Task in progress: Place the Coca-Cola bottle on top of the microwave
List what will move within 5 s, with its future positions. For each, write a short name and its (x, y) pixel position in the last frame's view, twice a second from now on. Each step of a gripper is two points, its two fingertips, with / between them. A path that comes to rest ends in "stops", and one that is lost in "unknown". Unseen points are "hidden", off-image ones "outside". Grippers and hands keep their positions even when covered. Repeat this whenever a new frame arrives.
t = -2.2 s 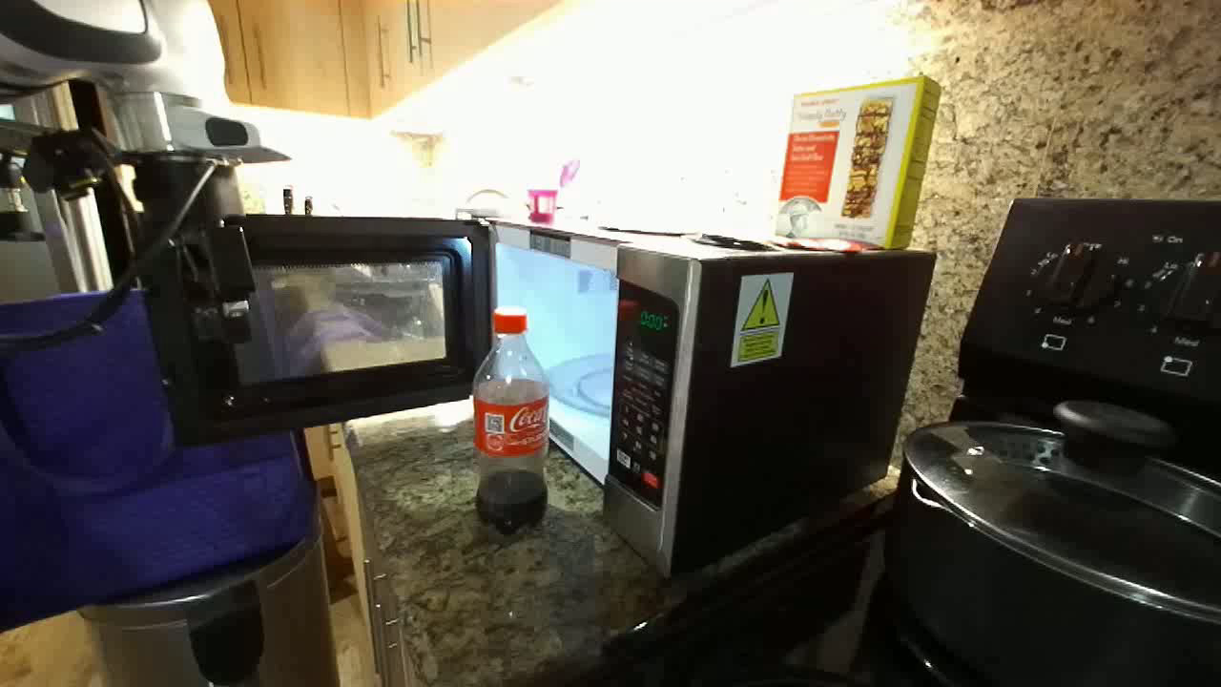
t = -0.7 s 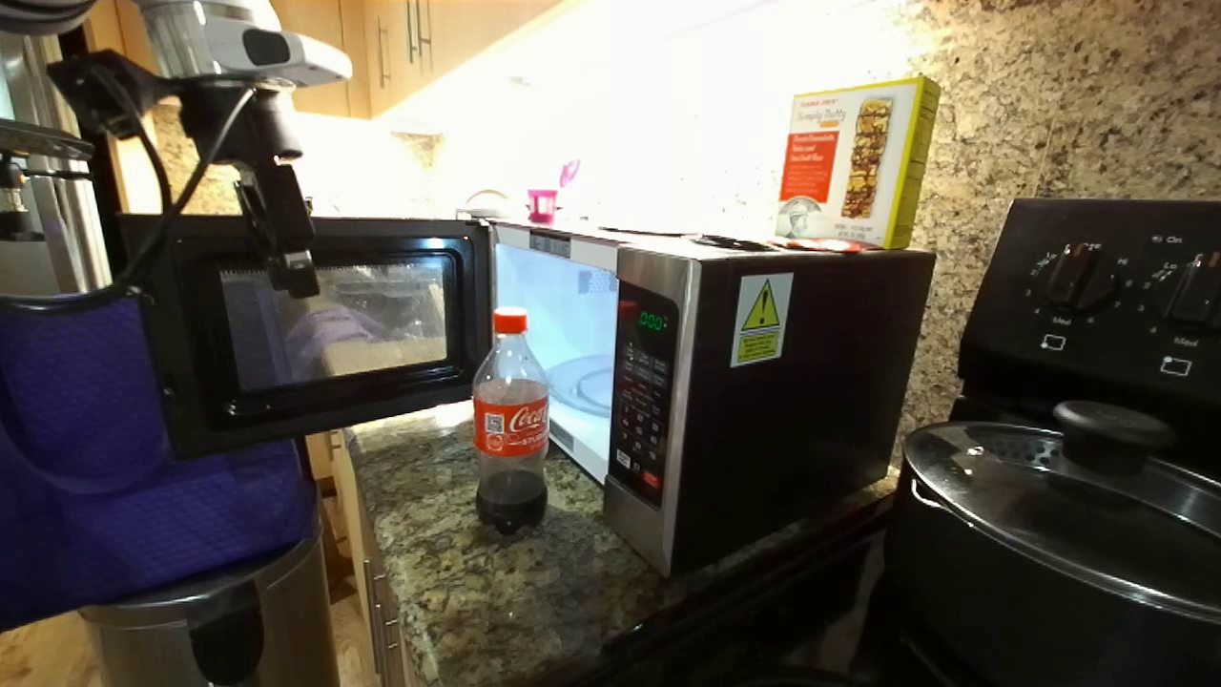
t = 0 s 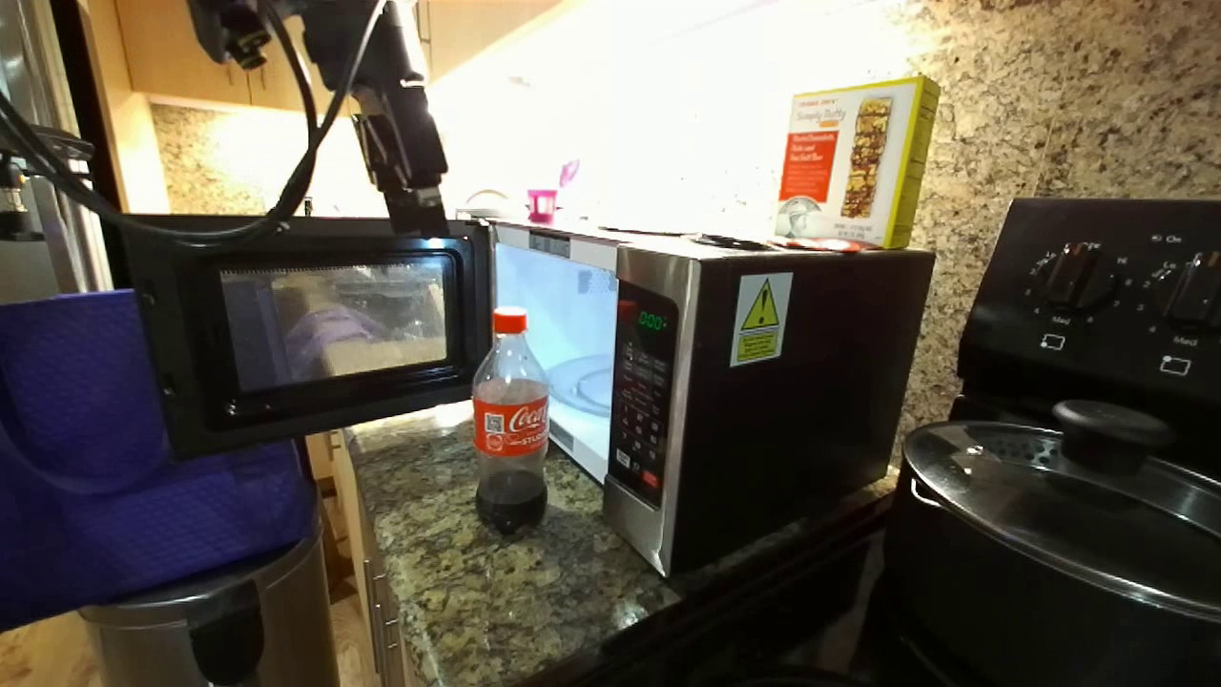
gripper: (433, 238)/(407, 234) (461, 235)/(433, 230) (462, 231)/(433, 227) (462, 231)/(433, 227) (462, 231)/(433, 227) (496, 239)/(457, 234) (541, 274)/(487, 258) (526, 309)/(483, 283) (519, 325)/(491, 297) (512, 330)/(501, 311) (506, 329)/(501, 319)

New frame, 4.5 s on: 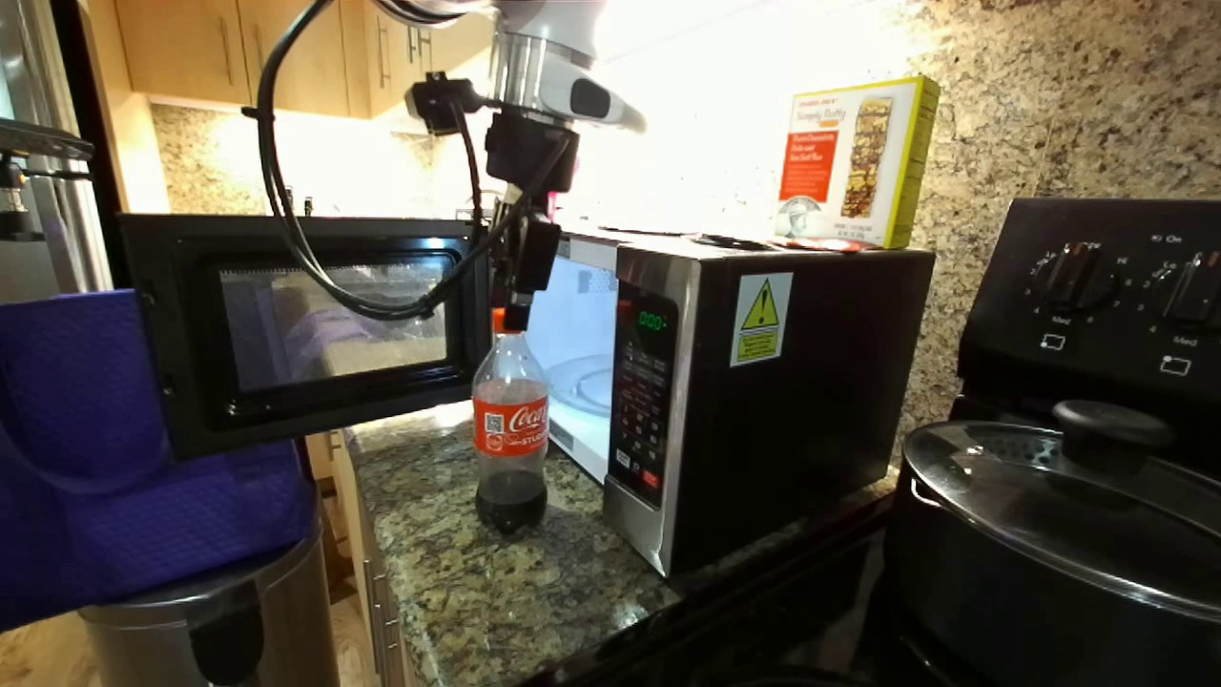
Coca-Cola bottle: (511, 435) (519, 424) (527, 412) (536, 321) (545, 229) (564, 157) (601, 124) (638, 91) (652, 90) (654, 104) (619, 125)
gripper: (513, 330)/(501, 310) (506, 329)/(501, 319) (525, 306)/(518, 299) (541, 220)/(529, 222) (541, 89)/(527, 102) outside/(524, 17) outside outside outside outside outside/(609, 3)

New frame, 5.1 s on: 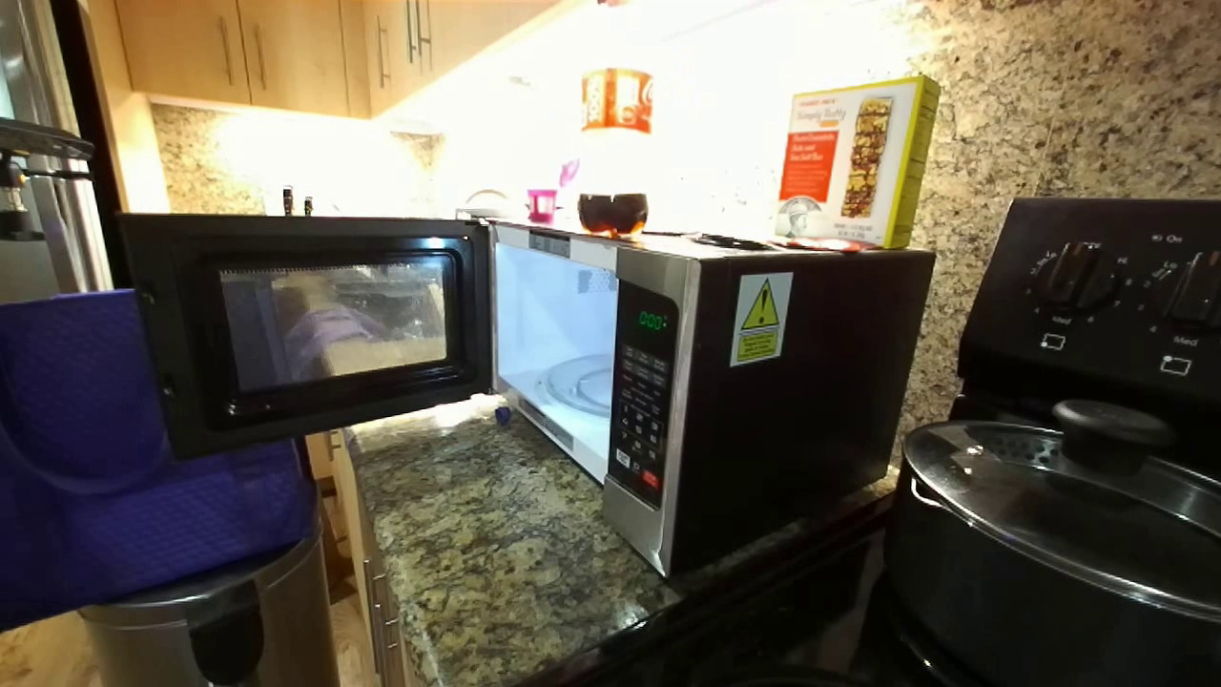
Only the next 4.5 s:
Coca-Cola bottle: (614, 128) (630, 128) (650, 127) (662, 126) stops
gripper: outside/(609, 4) (648, 2)/(621, 10) outside outside outside outside outside (487, 71)/(469, 94) (420, 216)/(410, 215) (316, 339)/(307, 323)

